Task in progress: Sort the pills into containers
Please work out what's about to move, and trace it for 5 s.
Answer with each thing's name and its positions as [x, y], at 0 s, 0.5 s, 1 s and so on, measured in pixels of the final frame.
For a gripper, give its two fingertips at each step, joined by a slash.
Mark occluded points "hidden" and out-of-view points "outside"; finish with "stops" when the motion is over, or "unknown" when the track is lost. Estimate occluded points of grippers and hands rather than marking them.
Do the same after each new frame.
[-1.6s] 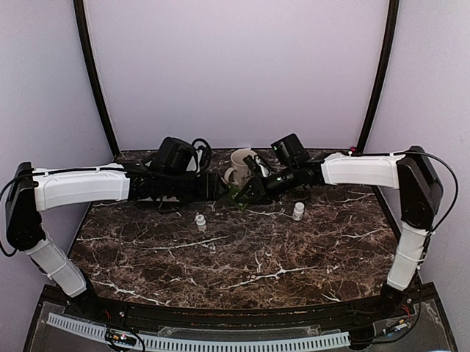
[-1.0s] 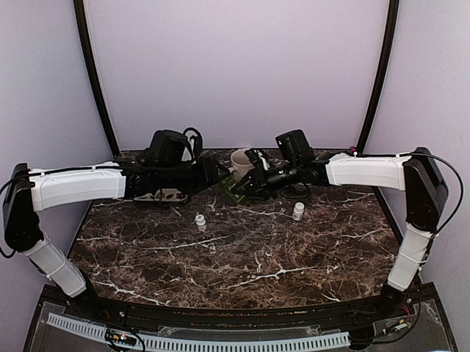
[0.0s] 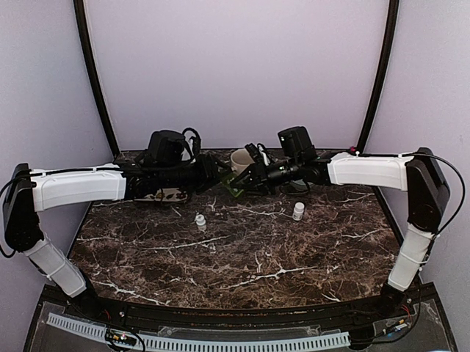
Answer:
robot's right gripper: [232, 186]/[235, 189] [232, 184]/[235, 187] [230, 179]/[233, 182] [230, 184]/[234, 186] [229, 183]/[233, 184] [227, 186]/[232, 186] [227, 188]/[232, 189] [228, 192]/[233, 191] [227, 194]/[232, 192] [228, 191]/[233, 188] [229, 190]/[235, 187]

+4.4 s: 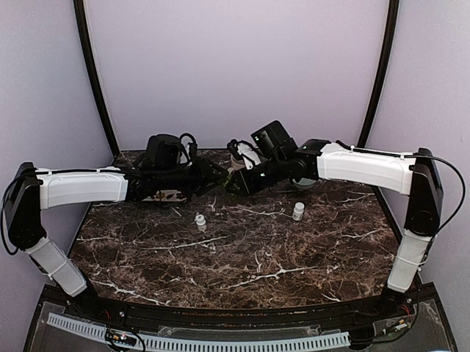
green pill organizer: [234, 183] [234, 183] [234, 183] [234, 184] [234, 191] [231, 200] [236, 198] [232, 193] [230, 191] [229, 192] [228, 195]
robot's left gripper: [218, 180]/[226, 171] [218, 180]/[226, 171] [219, 179]/[227, 170] [219, 182]/[226, 172] [219, 174]/[229, 160] [217, 165]/[226, 151] [195, 168]/[205, 163] [196, 186]/[205, 188] [202, 183]/[210, 187] [212, 182]/[218, 186] [218, 181]/[224, 186]
robot's right gripper: [228, 191]/[233, 189] [229, 190]/[234, 187] [230, 188]/[235, 185] [231, 189]/[237, 186] [237, 199]/[243, 195] [237, 210]/[243, 208] [237, 204]/[241, 206] [234, 198]/[236, 201] [233, 196]/[235, 199] [230, 196]/[232, 199] [227, 200]/[229, 203]

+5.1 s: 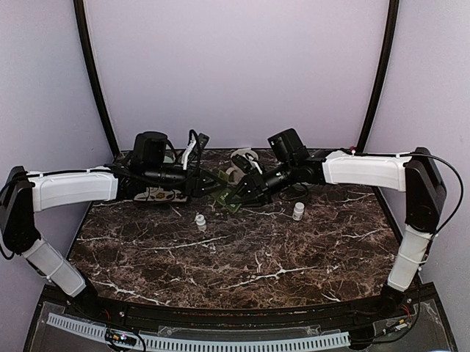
green pill organizer: [228, 197] [228, 200] [228, 206] [229, 211] stops
robot's left gripper: [219, 181]/[225, 185] [221, 182]/[227, 186] [226, 187]/[228, 189] [229, 200]/[230, 201] [232, 201]/[235, 202] [225, 200]/[232, 201] [218, 201]/[226, 201] [215, 199]/[222, 200] [215, 201]/[220, 202] [219, 202]/[223, 203] [223, 203]/[226, 205]
robot's right gripper: [227, 203]/[230, 205] [229, 207]/[231, 209] [229, 212]/[232, 214] [230, 222]/[233, 223] [232, 222]/[236, 223] [230, 218]/[233, 220] stops

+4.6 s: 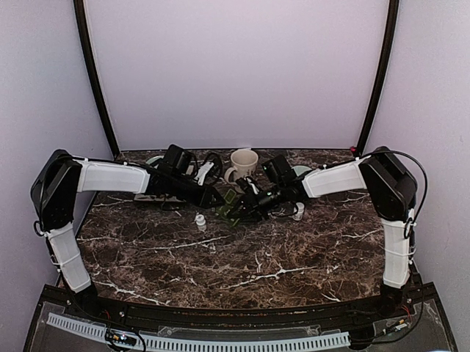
green pill organizer: [231, 210] [232, 210] [233, 210] [234, 210] [234, 210] [236, 211] [236, 216] [236, 220] [236, 223] stops
robot's left gripper: [220, 202]/[224, 203] [223, 204]/[227, 206] [220, 207]/[225, 210] [222, 208]/[224, 209] [224, 210]/[225, 210] [224, 211]/[225, 211] [224, 214]/[225, 214] [225, 216]/[226, 216] [222, 218]/[225, 221] [220, 209]/[230, 217] [206, 192]/[220, 201]
robot's right gripper: [229, 217]/[233, 219] [231, 218]/[234, 220] [230, 217]/[233, 219] [230, 217]/[234, 219] [231, 219]/[235, 221] [233, 219]/[241, 223] [239, 220]/[249, 222] [244, 219]/[254, 220] [246, 218]/[256, 219] [247, 218]/[258, 218] [247, 210]/[259, 208]

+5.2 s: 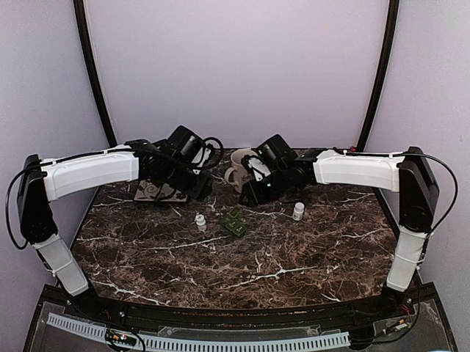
small white pill bottle: [201, 222] [201, 222] [201, 222] [201, 222] [201, 222] [201, 222] [201, 222] [203, 220] [205, 219] [215, 205] [225, 188]
robot's left gripper: [194, 184]/[210, 192] [165, 219]/[184, 224] [172, 231]/[189, 237] [173, 232]/[190, 238] [173, 232]/[190, 237] [173, 232]/[190, 238] [173, 232]/[190, 238] [172, 233]/[190, 238] [172, 226]/[190, 232] [179, 202]/[192, 205] [204, 192]/[209, 185]
robot's right gripper: [240, 202]/[253, 199] [213, 210]/[225, 203] [203, 208]/[215, 201] [196, 221]/[209, 213] [196, 223]/[208, 215] [195, 224]/[205, 217] [195, 224]/[203, 218] [196, 222]/[202, 219] [202, 223]/[207, 219] [216, 195]/[221, 195] [231, 183]/[234, 184]

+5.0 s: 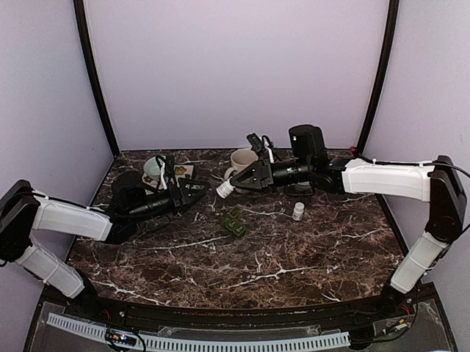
small white pill bottle: [225, 188] [225, 185] [223, 185] [224, 181] [224, 179] [225, 176] [228, 177] [227, 177] [228, 177] [230, 181] [230, 180]
robot's left gripper: [204, 192]/[209, 185] [212, 181]/[212, 173] [220, 181]/[219, 173] [222, 182]/[220, 175] [223, 181]/[221, 176] [223, 178]/[222, 174] [225, 178]/[226, 175] [225, 183]/[225, 181] [223, 177]/[223, 176] [226, 181]/[225, 181] [227, 180]/[226, 180]
robot's right gripper: [231, 183]/[234, 184] [232, 179]/[234, 181] [230, 179]/[231, 182] [231, 174]/[232, 177] [230, 173]/[231, 176] [230, 170]/[231, 173] [232, 171]/[234, 176] [237, 175]/[240, 181] [244, 177]/[248, 183] [242, 172]/[245, 178] [240, 180]/[244, 186]

